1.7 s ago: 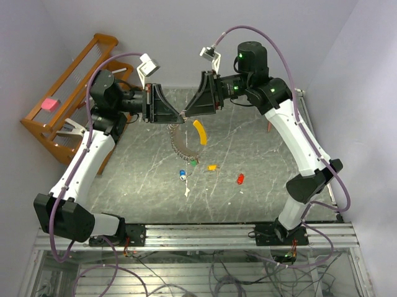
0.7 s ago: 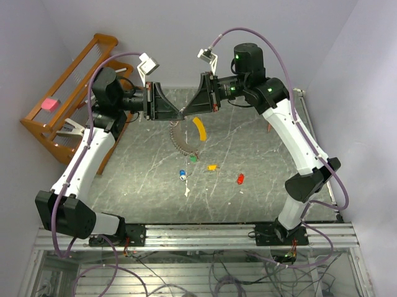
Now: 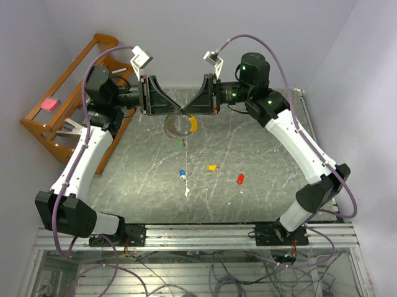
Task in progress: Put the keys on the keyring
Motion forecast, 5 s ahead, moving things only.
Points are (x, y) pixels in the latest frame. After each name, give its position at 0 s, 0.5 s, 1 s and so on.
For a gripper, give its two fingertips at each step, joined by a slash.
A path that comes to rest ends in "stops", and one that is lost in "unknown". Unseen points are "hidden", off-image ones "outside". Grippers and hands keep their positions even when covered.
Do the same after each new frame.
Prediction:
large metal keyring with yellow grip: (181, 126) (184, 120) (186, 115) (187, 114) (191, 113) (192, 111) (192, 107) (191, 103) (189, 102) (190, 103) (195, 108)
key with green tag: (181, 143) (186, 137) (187, 132) (190, 132) (196, 135) (195, 135) (196, 128) (191, 125) (189, 125) (194, 127) (206, 136)
key with red tag: (184, 142) (189, 137) (191, 132) (193, 131) (199, 132) (198, 131) (199, 126) (196, 123) (192, 122) (197, 124) (211, 132)
robot's left gripper: (182, 109)/(181, 110) (182, 106)/(181, 107) (182, 104)/(181, 105) (181, 105)/(179, 109) (175, 77)/(179, 84) (174, 97)/(179, 99) (176, 82)/(180, 86) (180, 86)/(183, 91) (186, 93)/(189, 96) (188, 96)/(189, 98) (189, 97)/(189, 97)
robot's right gripper: (182, 111)/(182, 111) (182, 104)/(183, 104) (182, 101)/(182, 100) (189, 94)/(189, 94) (189, 94)/(189, 93) (191, 89)/(192, 89) (193, 87)/(194, 86) (192, 83)/(192, 83) (189, 83)/(189, 83) (189, 81)/(189, 80) (189, 80)/(189, 80)

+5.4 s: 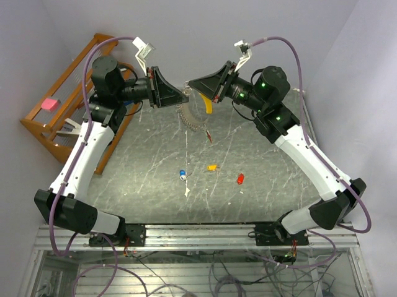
large metal keyring with yellow grip: (194, 109) (189, 114) (185, 118) (187, 120) (189, 121) (188, 119) (187, 118) (186, 118) (185, 118) (184, 120) (177, 126)
key with green tag: (208, 135) (191, 143) (186, 146) (187, 148) (195, 145) (192, 147) (191, 147) (191, 145) (190, 143) (187, 146) (179, 150)
key with red tag: (209, 136) (195, 139) (190, 144) (192, 147) (198, 144) (196, 145) (195, 146) (194, 144) (193, 143) (190, 146) (182, 150)
robot's left gripper: (188, 99)/(188, 99) (183, 100)/(183, 100) (180, 110)/(180, 110) (182, 113)/(182, 113) (184, 110)/(184, 110) (183, 109)/(183, 109) (184, 105)/(184, 106) (184, 105)/(184, 106) (184, 105)/(184, 106) (184, 108)/(184, 108) (177, 113)/(177, 113)
robot's right gripper: (190, 81)/(190, 81) (200, 79)/(209, 75) (211, 113)/(226, 101) (201, 121)/(209, 106) (193, 120)/(195, 109) (191, 121)/(191, 120) (189, 121)/(189, 120) (188, 120)/(188, 119) (187, 120)/(187, 119) (186, 127)/(186, 117) (207, 124)/(212, 107)

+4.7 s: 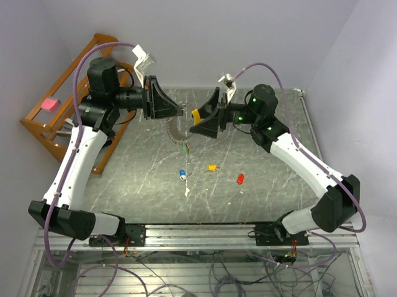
large metal keyring with yellow grip: (183, 123) (173, 128) (164, 128) (155, 125) (152, 124) (151, 123) (151, 122) (150, 121) (150, 121) (149, 122) (146, 128)
key with blue tag: (183, 175) (183, 175) (183, 175) (183, 175) (183, 175) (183, 175) (183, 175) (183, 175) (183, 175) hidden (182, 126)
key with green tag: (185, 148) (174, 152) (167, 153) (161, 151) (156, 150) (155, 148) (156, 146) (156, 147) (155, 147) (153, 147) (150, 151)
key with red tag: (188, 148) (177, 151) (170, 151) (163, 149) (160, 148) (158, 147) (159, 145) (159, 145) (158, 145) (155, 145) (153, 149)
robot's left gripper: (182, 111)/(182, 111) (173, 115)/(173, 116) (168, 117)/(168, 118) (154, 114)/(155, 114) (149, 111)/(150, 112) (149, 110)/(149, 111) (148, 109)/(149, 110) (148, 109)/(148, 109) (147, 109)/(148, 109) (146, 110)/(147, 111) (144, 116)/(145, 117)
robot's right gripper: (190, 129)/(192, 115) (216, 120)/(226, 106) (200, 159)/(210, 155) (190, 176)/(196, 171) (184, 179)/(188, 175) (183, 180)/(185, 177) (184, 180)/(185, 178) (184, 180)/(186, 178) (184, 180)/(185, 180) (184, 171)/(185, 170) (185, 136)/(186, 136)

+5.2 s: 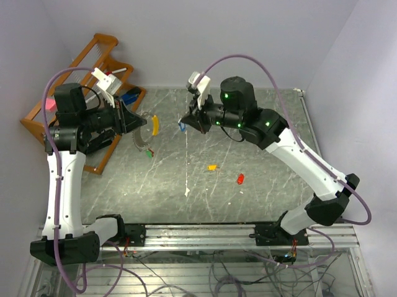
large metal keyring with yellow grip: (145, 131) (146, 132) (145, 134) (144, 135) (143, 136) (140, 136) stops
key with blue tag: (182, 126) (162, 125) (155, 129) (150, 130) (148, 132) (152, 132) (147, 132) (147, 136) (147, 133) (147, 130) (147, 130)
key with green tag: (149, 154) (151, 157) (149, 158) (147, 159) (146, 159) (142, 159) (139, 159) (139, 156) stops
key with red tag: (151, 152) (154, 155) (152, 158) (149, 158) (147, 159) (144, 158) (143, 158) (142, 156) stops
robot's left gripper: (145, 120)/(146, 120) (147, 122)/(148, 122) (148, 125)/(149, 126) (147, 127)/(148, 128) (147, 128)/(148, 129) stops
robot's right gripper: (181, 120)/(182, 119) (161, 121)/(162, 120) (153, 124)/(153, 123) (150, 124)/(150, 123) (148, 127)/(148, 126) (151, 128)/(151, 127) (147, 127)/(148, 126) (146, 132)/(147, 131) (146, 128)/(147, 127) (146, 125)/(146, 124) (145, 124)/(145, 123)

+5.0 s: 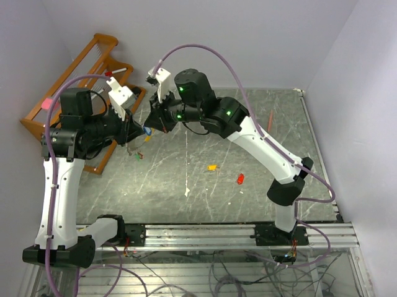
key with blue tag: (147, 130) (146, 132) (146, 136) stops
robot's right gripper: (145, 124)/(145, 124) (146, 128)/(146, 127) (146, 133)/(146, 133) (146, 133)/(147, 132) (146, 134)/(147, 134) (146, 133)/(146, 132) (148, 131)/(148, 130) (148, 129)/(149, 129) (149, 131)/(149, 130) (149, 133)/(150, 133) (147, 138)/(147, 138)

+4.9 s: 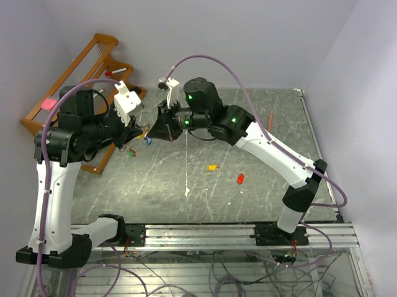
large metal keyring with yellow grip: (133, 136) (135, 135) (137, 133) (140, 132) (145, 133) (145, 133) (145, 133) (145, 133) (145, 133) (146, 133) (160, 128)
key with blue tag: (148, 139) (148, 138) (148, 136) (148, 134) (152, 132) (153, 132) (153, 132) (154, 132) (154, 131) (157, 130) (163, 125)
key with green tag: (130, 153) (133, 152) (136, 150) (137, 149) (144, 151) (145, 153) (144, 153) (145, 153) (145, 152) (145, 152) (172, 143)
key with red tag: (133, 152) (136, 151) (139, 150) (140, 148) (146, 151) (148, 152) (148, 151) (148, 152) (148, 151) (148, 150) (172, 139)
robot's left gripper: (141, 130)/(142, 131) (143, 126)/(144, 128) (146, 126)/(147, 127) (147, 124)/(147, 126) (151, 125)/(152, 126) (151, 123)/(152, 124) (152, 123)/(153, 124) (152, 123)/(153, 124) (151, 123)/(152, 124) (153, 125)/(154, 126) (151, 120)/(157, 129)
robot's right gripper: (148, 136)/(149, 135) (146, 137)/(147, 137) (145, 139)/(147, 137) (160, 133)/(164, 129) (157, 129)/(160, 123) (153, 127)/(156, 122) (149, 124)/(151, 119) (148, 125)/(150, 122) (149, 122)/(150, 121) (153, 120)/(153, 119) (157, 112)/(158, 112)

